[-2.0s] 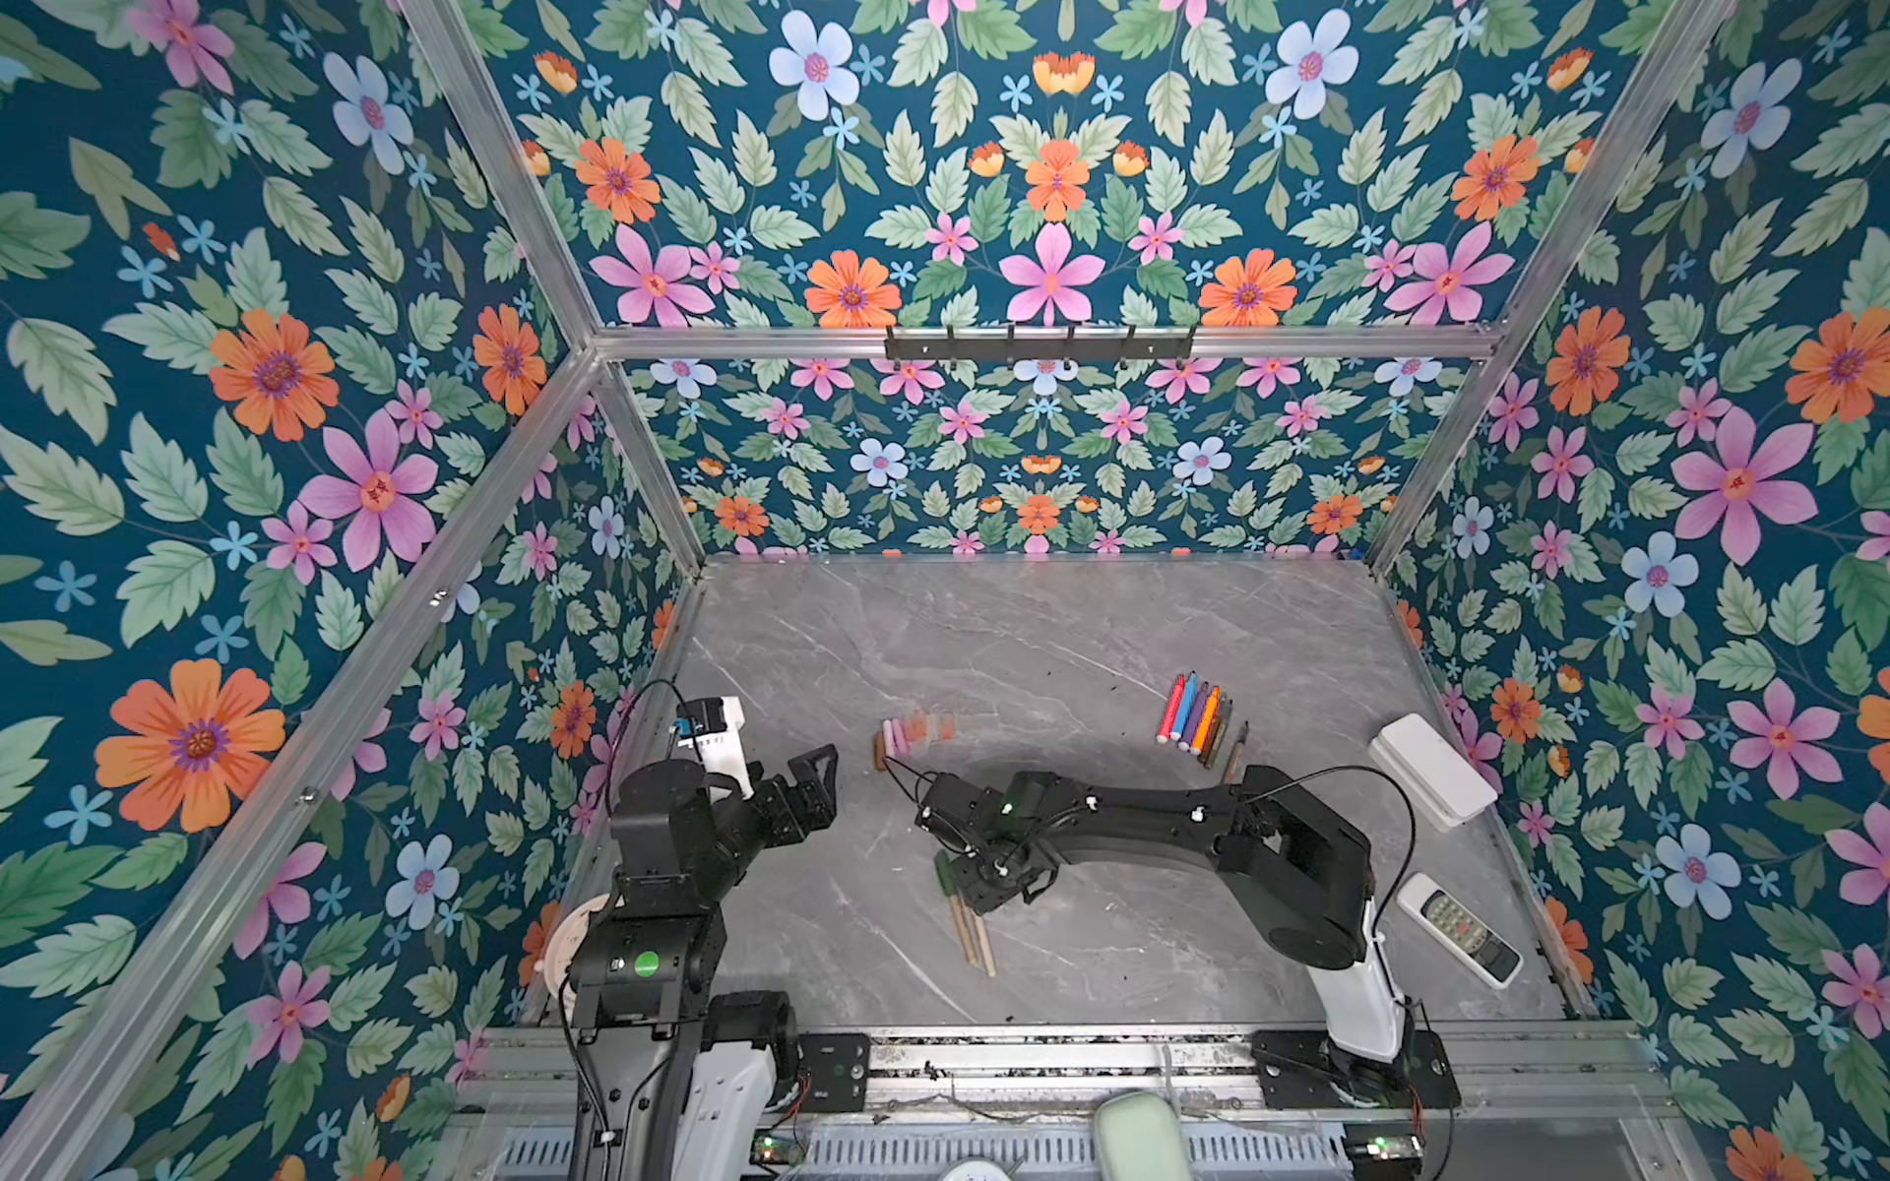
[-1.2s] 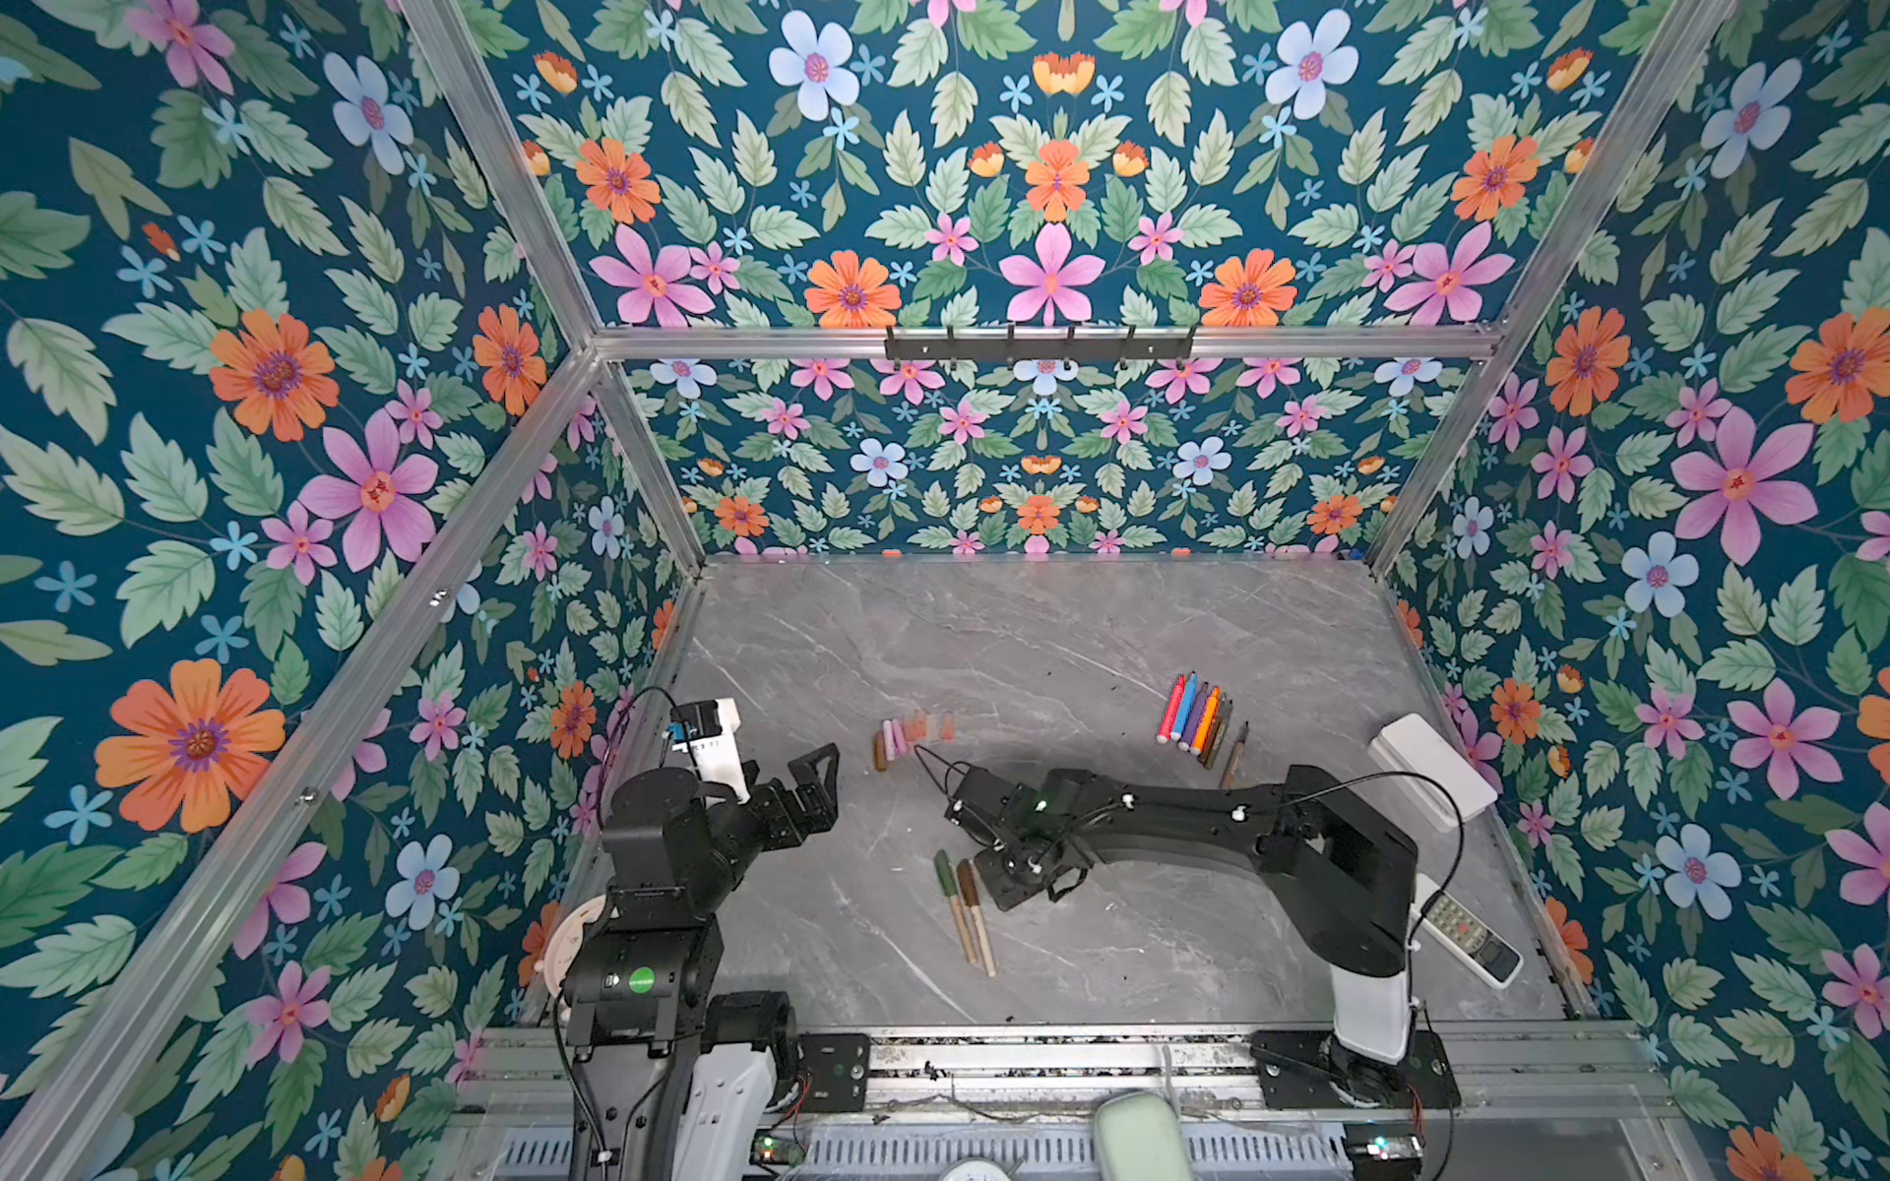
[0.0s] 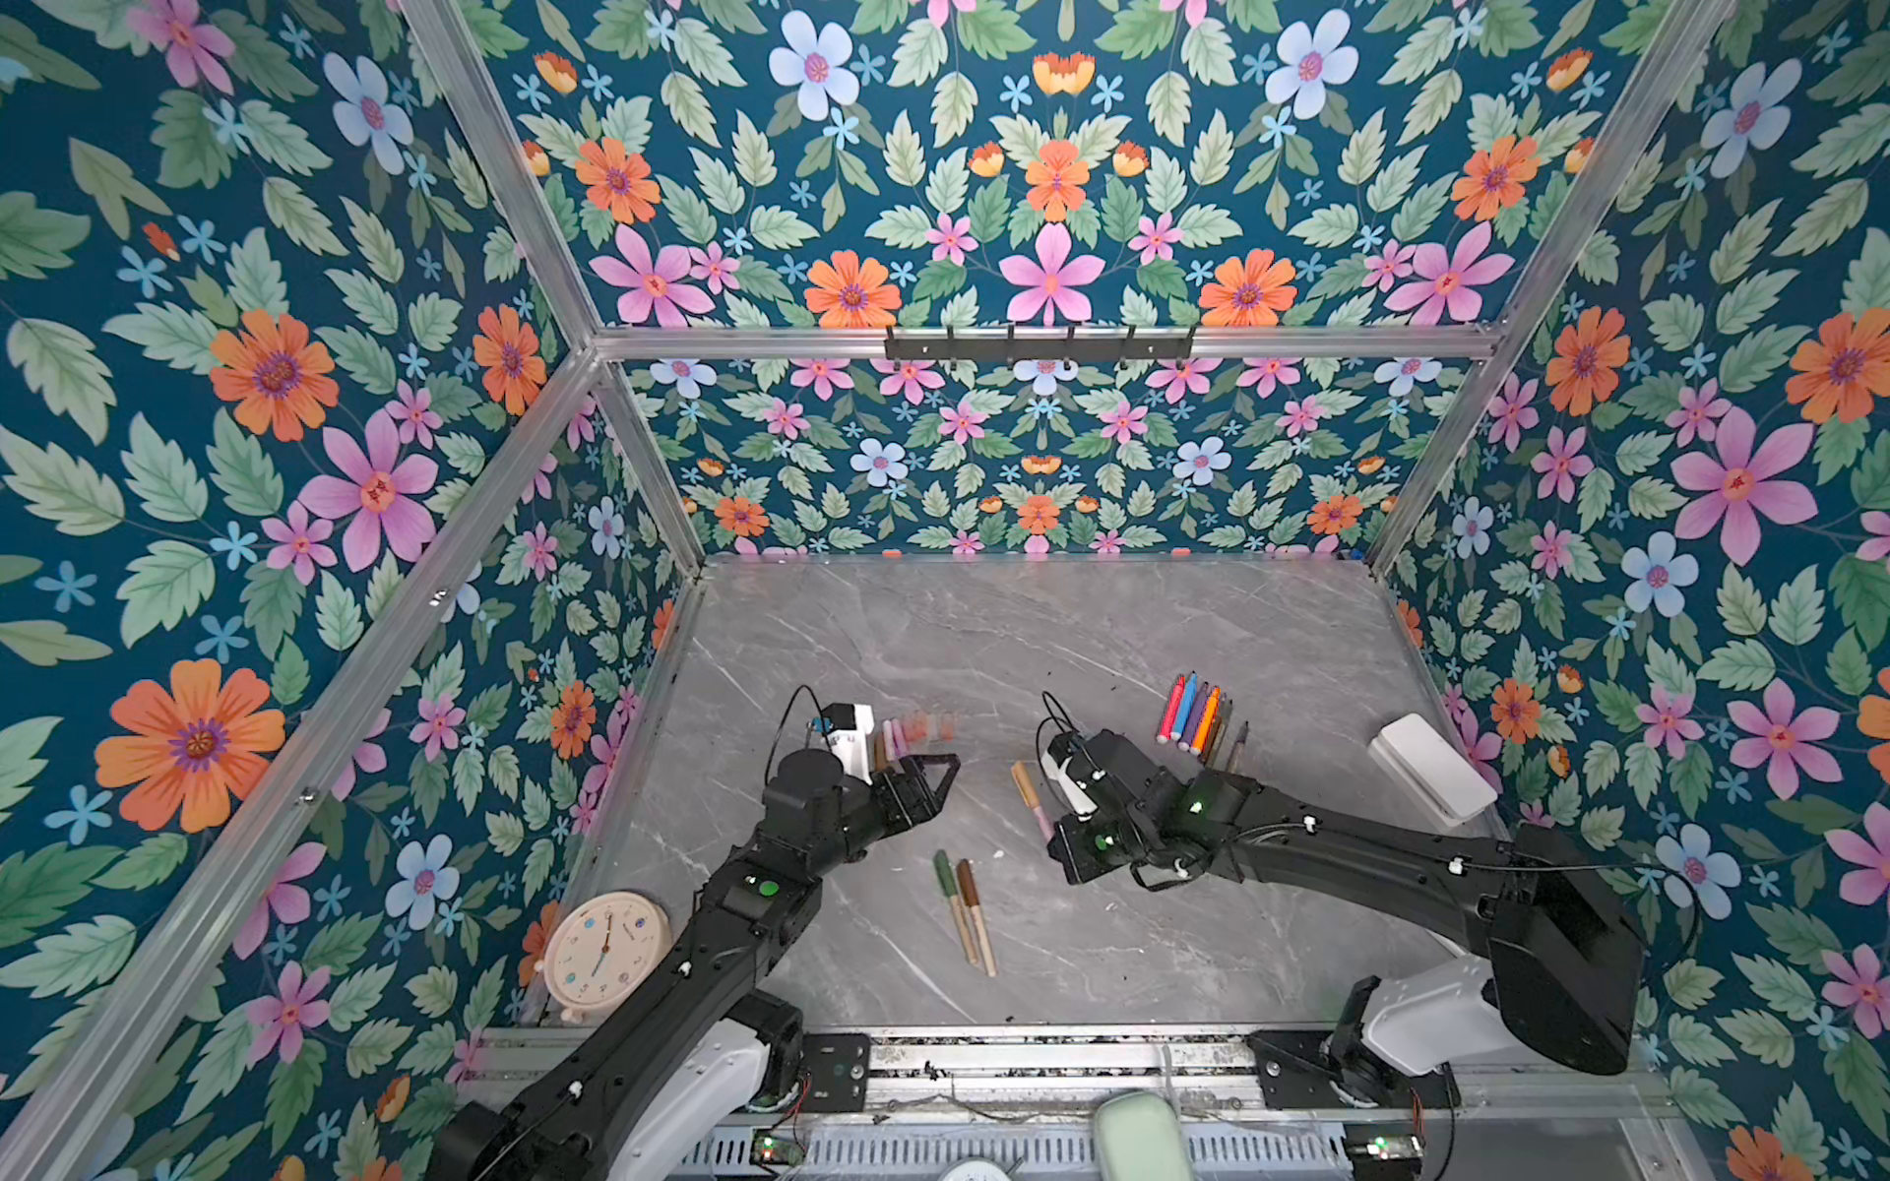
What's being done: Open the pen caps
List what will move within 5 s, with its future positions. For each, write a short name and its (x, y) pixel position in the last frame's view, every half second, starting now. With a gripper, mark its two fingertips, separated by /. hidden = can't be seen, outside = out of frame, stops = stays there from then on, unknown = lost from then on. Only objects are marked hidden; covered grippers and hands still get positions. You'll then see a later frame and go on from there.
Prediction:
robot's left gripper: (920, 778)/(958, 763) (967, 780)/(996, 769) (989, 782)/(1011, 775) (1008, 782)/(1021, 778) (1019, 781)/(1025, 778) stops

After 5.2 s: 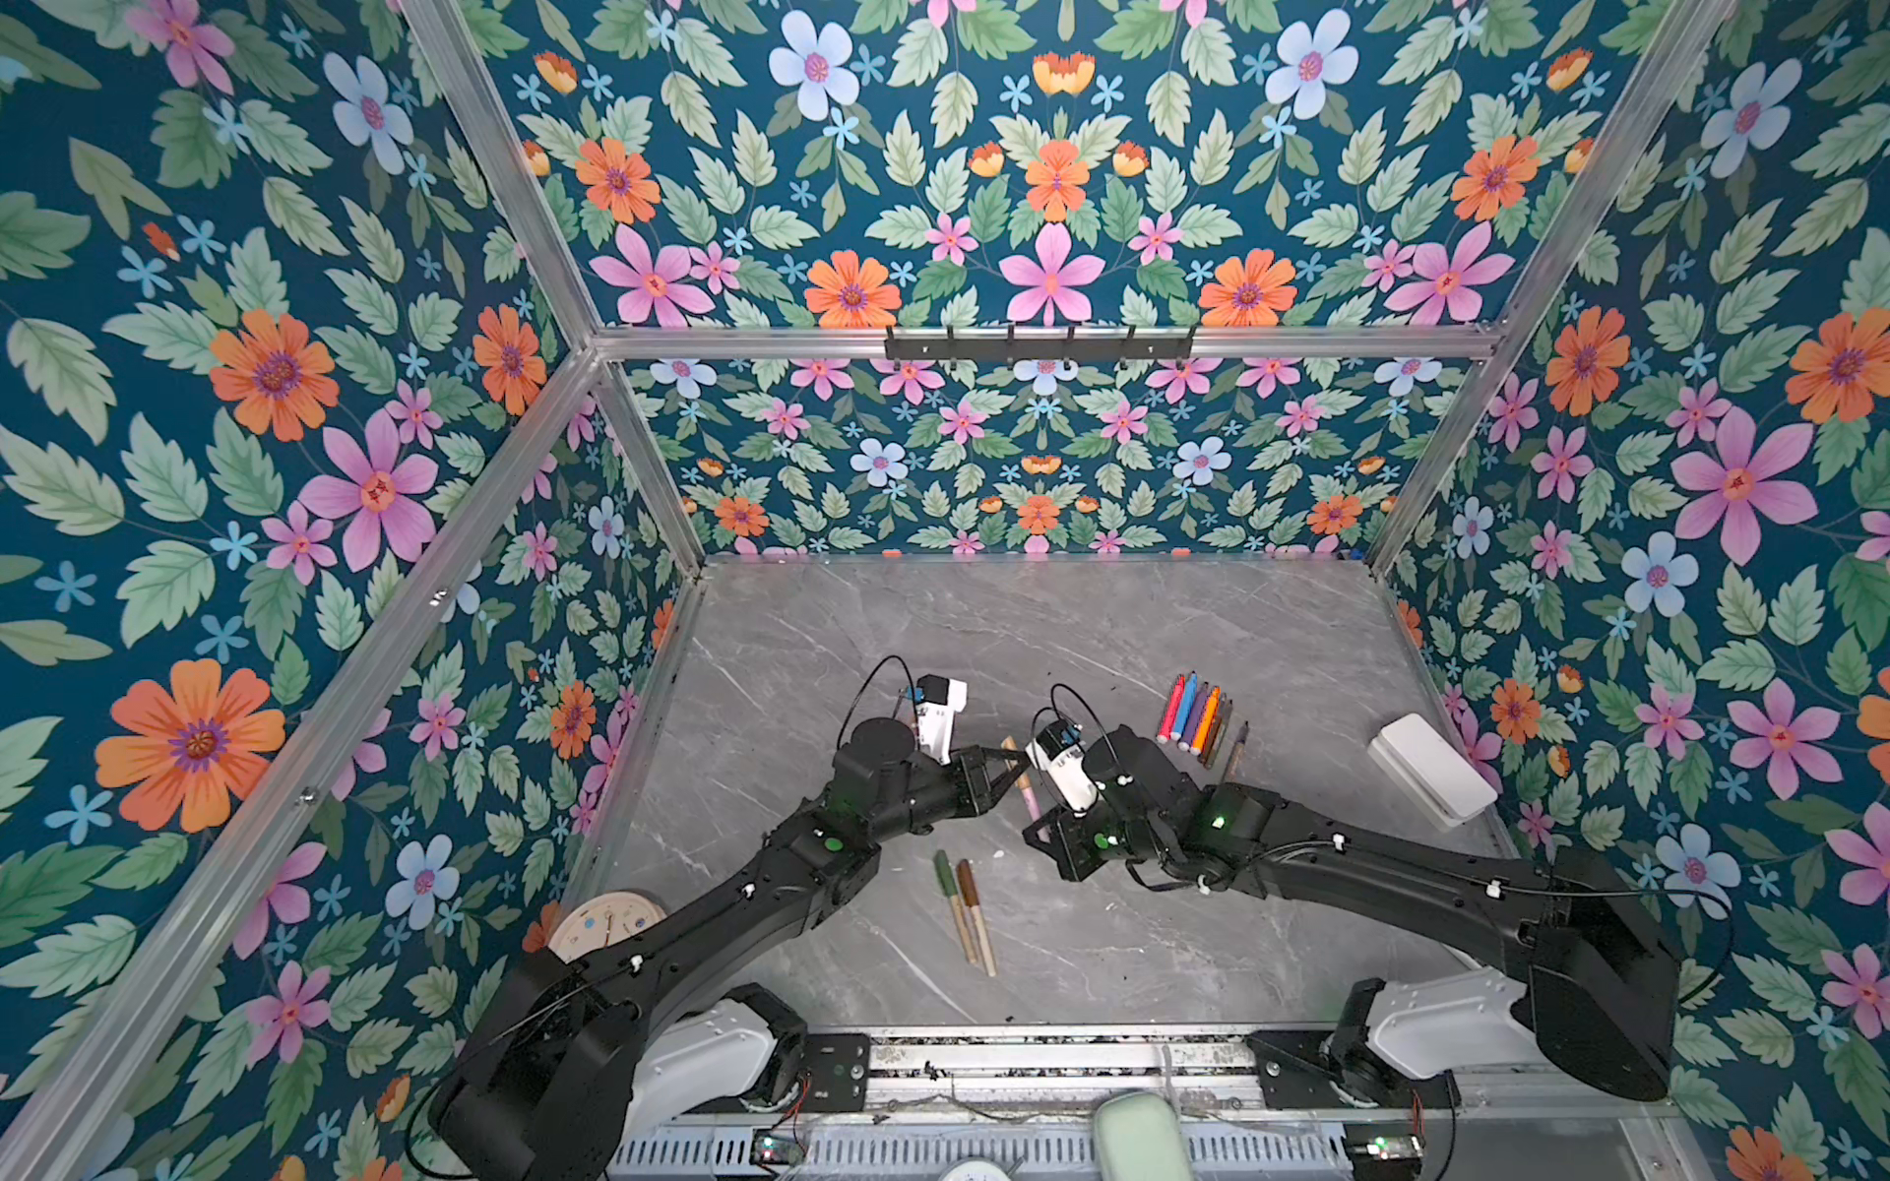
tan pen cap: (1013, 753) (1004, 735) (957, 711) hidden hidden hidden (868, 753) hidden hidden hidden hidden
robot's left gripper: (1020, 757)/(1023, 757) (1011, 739)/(1014, 738) (977, 692)/(980, 691) (875, 730)/(878, 728) (850, 749)/(854, 746) (859, 755)/(864, 752) (854, 755)/(868, 747) (870, 735)/(874, 733) (883, 729)/(888, 726) stops

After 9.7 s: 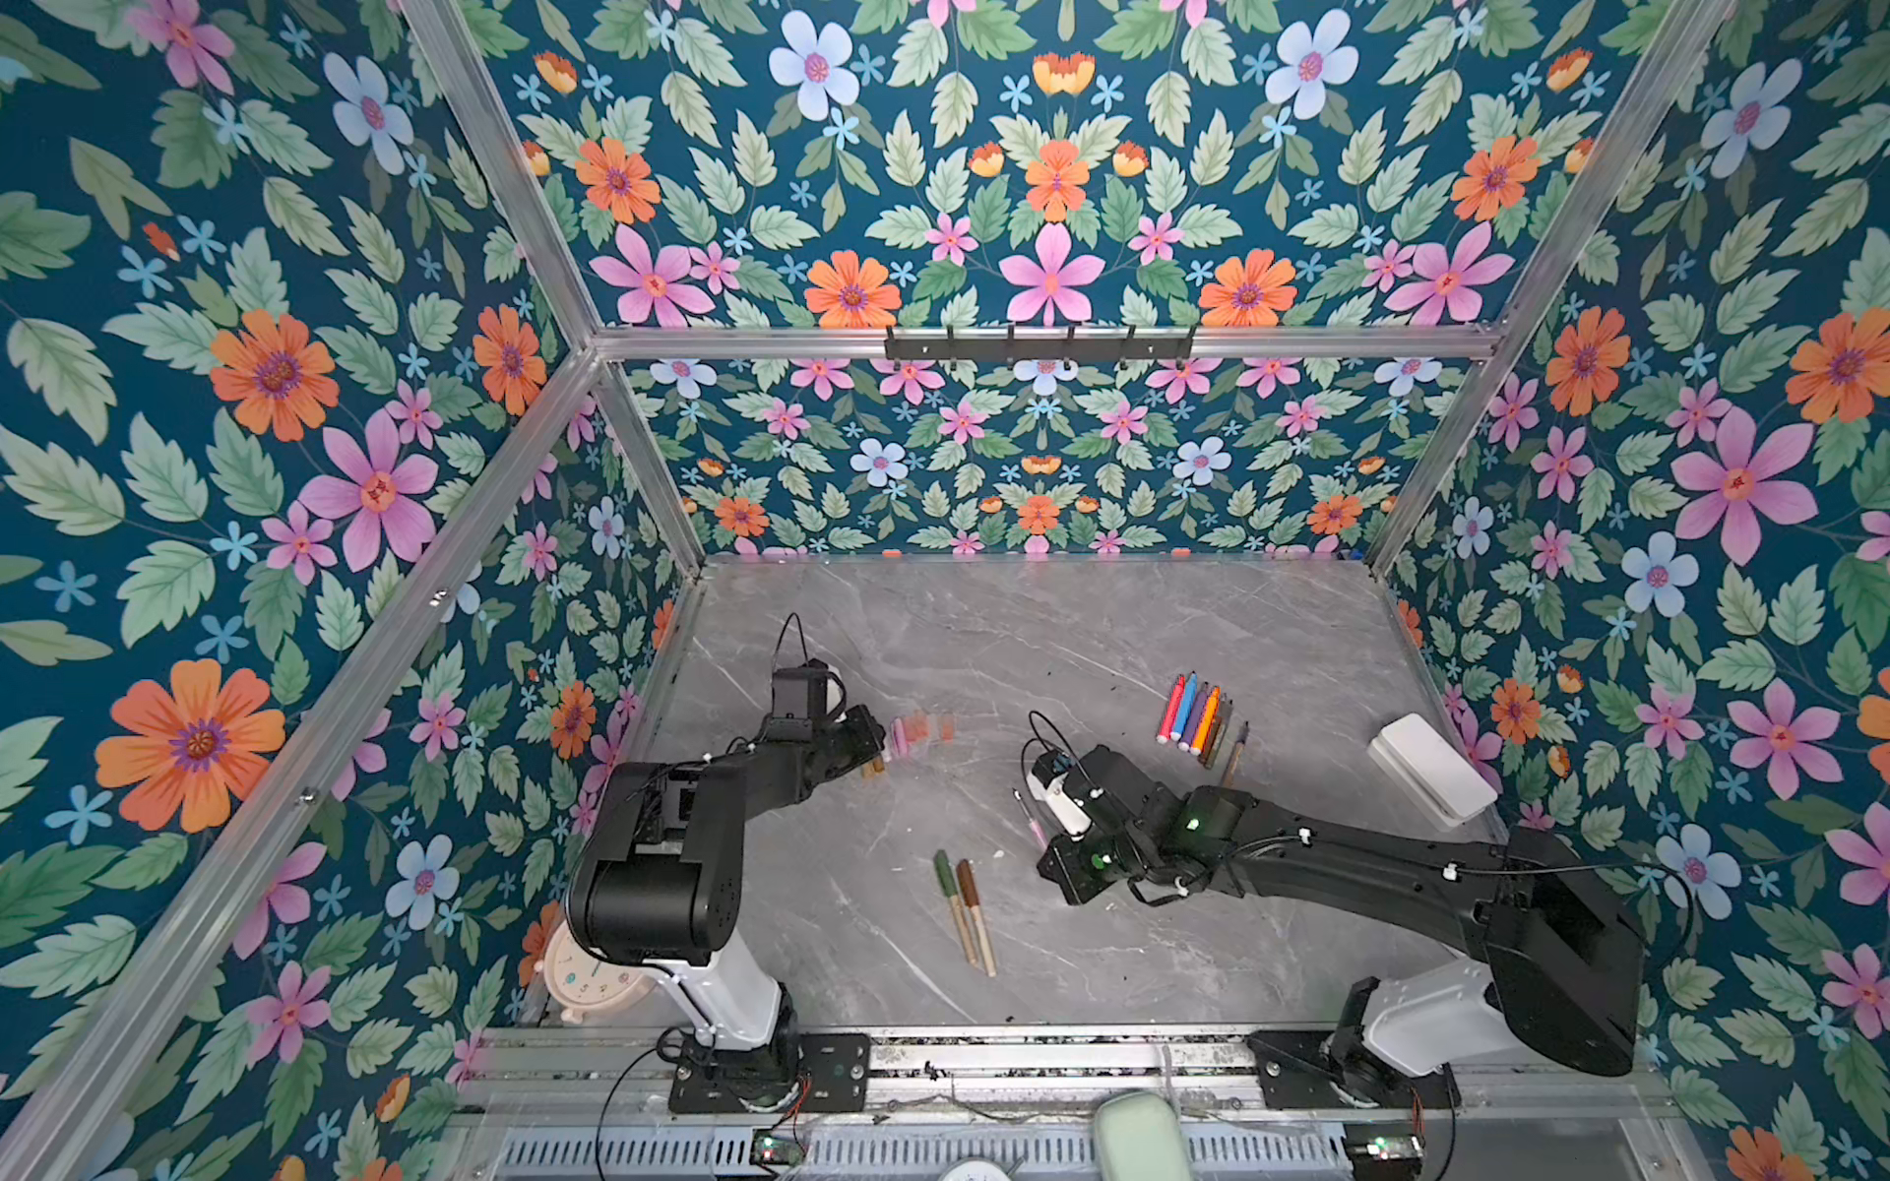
pink pen body: (1036, 830) (1036, 830) (1070, 810) (1214, 732) (1254, 742) (1265, 744) (1265, 760) (1255, 771) (1225, 759) stops
robot's left gripper: (878, 735)/(884, 732) (886, 734)/(892, 730) (883, 728)/(889, 725) (849, 771)/(863, 764) (857, 754)/(874, 745) (865, 746)/(880, 737) (860, 747)/(875, 737) (832, 730)/(849, 722) (830, 729)/(847, 720) (834, 745)/(851, 737) (808, 753)/(826, 746)
robot's right gripper: (1040, 870)/(1046, 867) (1040, 870)/(1046, 867) (1044, 863)/(1049, 860) (1203, 764)/(1208, 765) (1228, 768)/(1233, 770) (1239, 766)/(1244, 769) (1240, 793)/(1244, 798) (1241, 789)/(1245, 794) (1221, 754)/(1237, 773) (1218, 751)/(1234, 770) (1102, 799)/(1131, 797)

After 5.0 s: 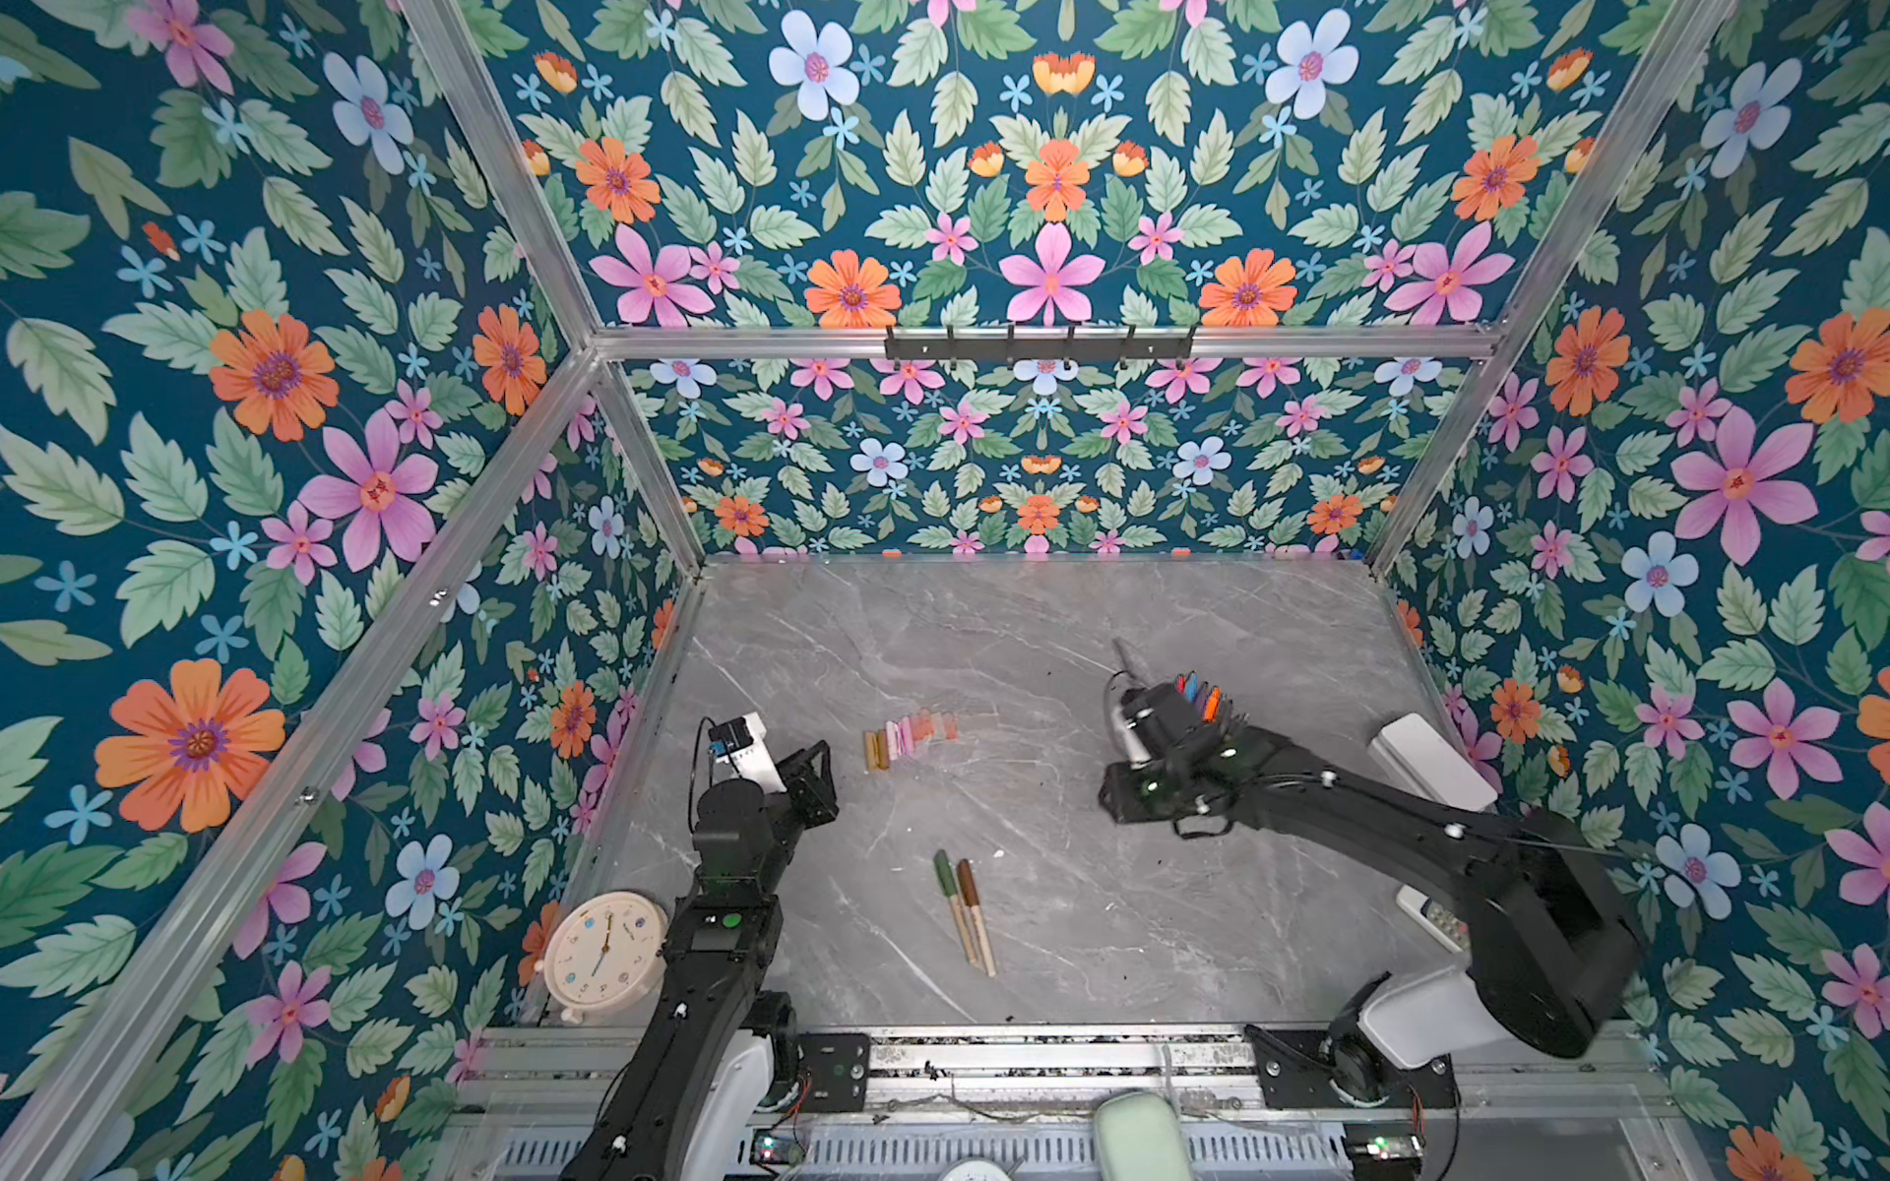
beige pen body: (981, 933) (981, 933) hidden hidden hidden hidden (1099, 824) (1105, 832) (1091, 839) stops
brown pen cap: (966, 883) hidden hidden hidden hidden hidden (1081, 777) (1089, 783) (1075, 789) stops
robot's left gripper: (808, 753)/(826, 746) (802, 754)/(820, 748) (803, 755)/(822, 748) (804, 756)/(822, 749) (805, 758)/(823, 751) (855, 791)/(870, 782) (966, 797)/(984, 788) (1037, 773)/(1054, 765) (1063, 766)/(1077, 759) stops
robot's right gripper: (1103, 799)/(1131, 796) (992, 934)/(1017, 919) (988, 962)/(1010, 948) (987, 960)/(1005, 950) (1001, 938)/(1015, 932) (1061, 889)/(1066, 888) (1095, 845)/(1099, 845) (1118, 854)/(1122, 853) (1085, 863)/(1088, 862) stops

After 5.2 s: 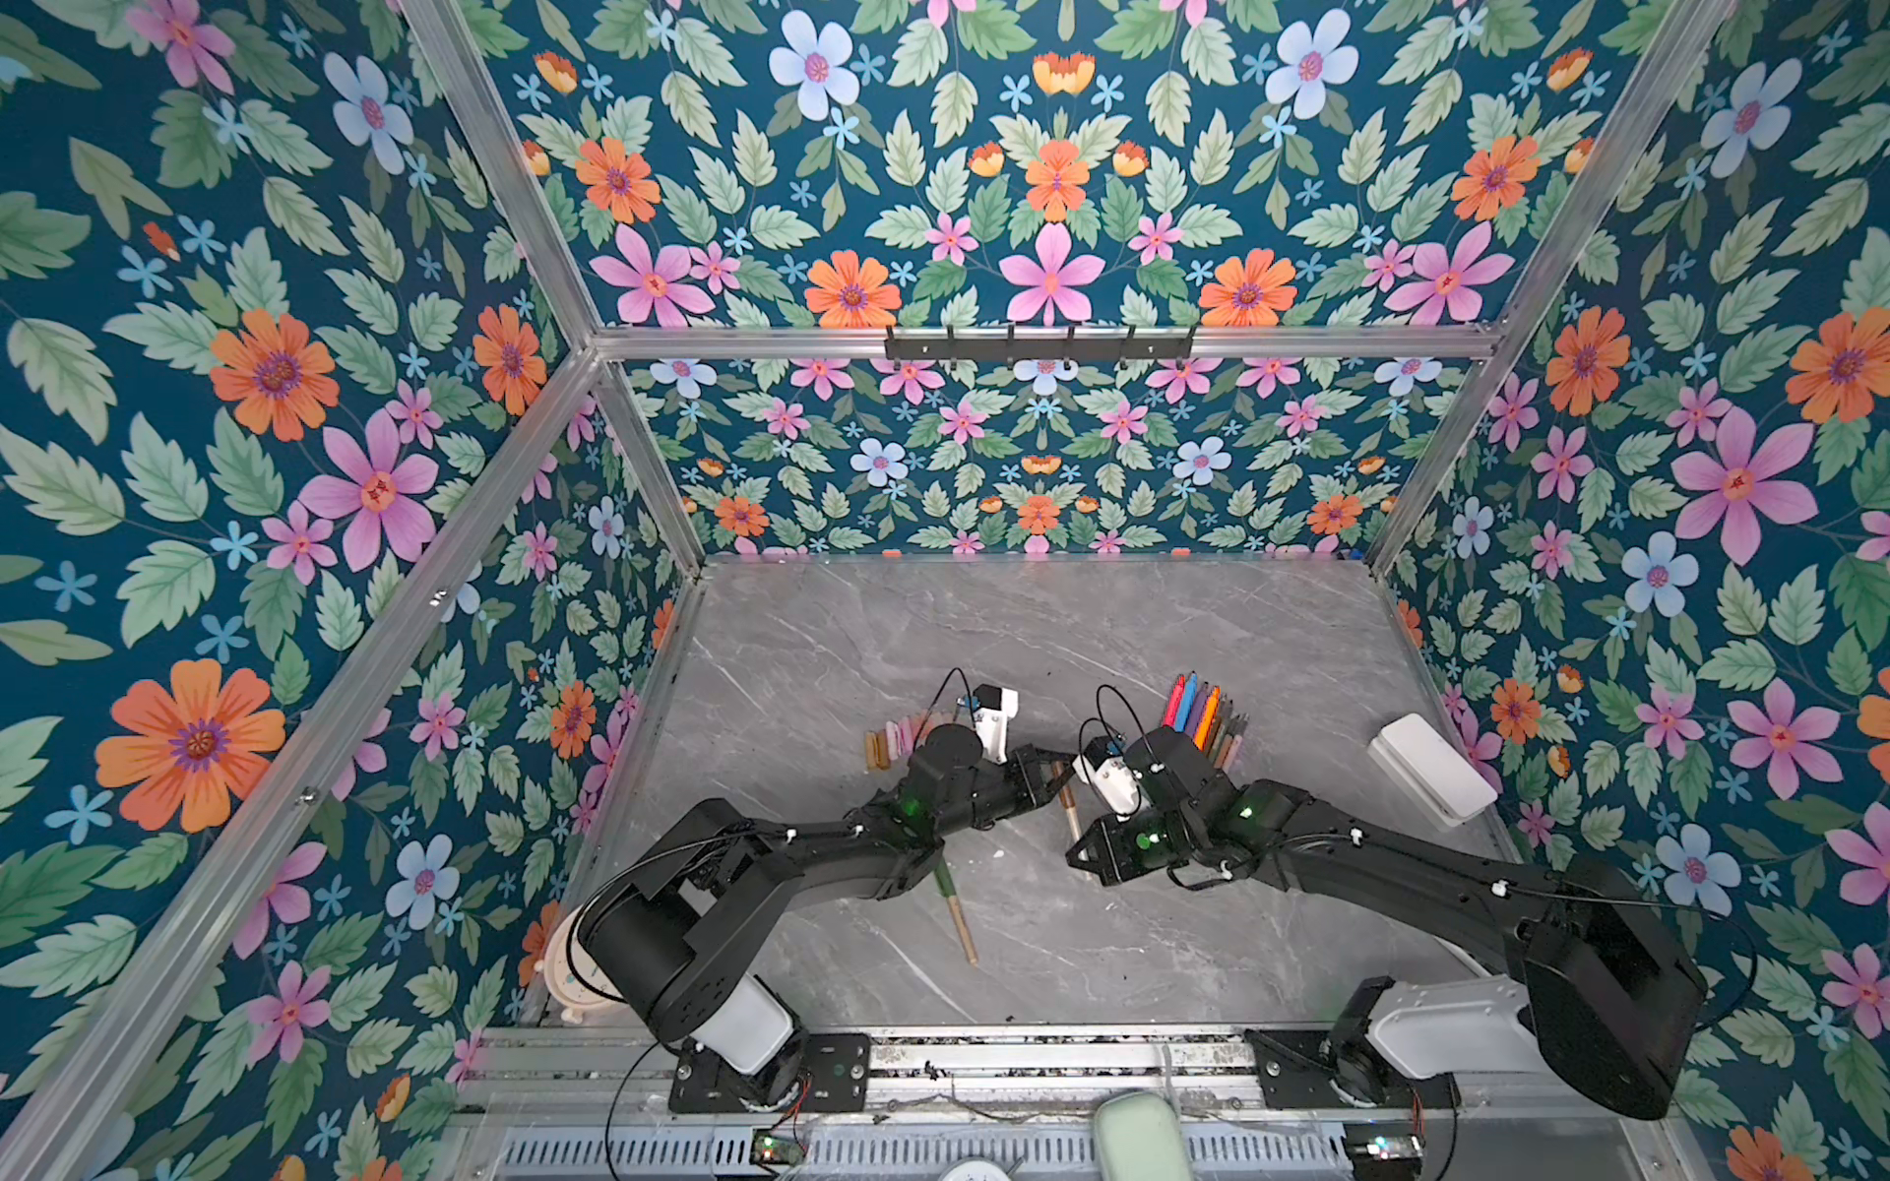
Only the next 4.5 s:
beige pen body: (1078, 833) (1063, 791) (1062, 826) (1060, 860) (1067, 854) (1069, 848) (1069, 847) (1069, 847) (1096, 830) (1204, 797)
brown pen cap: (1063, 782) (1043, 741) (992, 702) (942, 664) (889, 712) (845, 756) (850, 754) stops
robot's left gripper: (1074, 763)/(1078, 762) (1048, 712)/(1052, 710) (1023, 695)/(1026, 693) (946, 631)/(948, 629) (831, 736)/(836, 733) (834, 747)/(839, 745) (842, 738)/(853, 732) (847, 738)/(861, 730) (852, 742)/(865, 734) (827, 733)/(842, 725)
robot's right gripper: (1072, 858)/(1074, 857) (1060, 817)/(1064, 816) (1048, 819)/(1053, 817) (1067, 893)/(1072, 891) (1079, 880)/(1084, 878) (1076, 875)/(1082, 874) (1076, 874)/(1082, 873) (1076, 875)/(1082, 874) (1078, 874)/(1083, 873) (1228, 791)/(1233, 795)

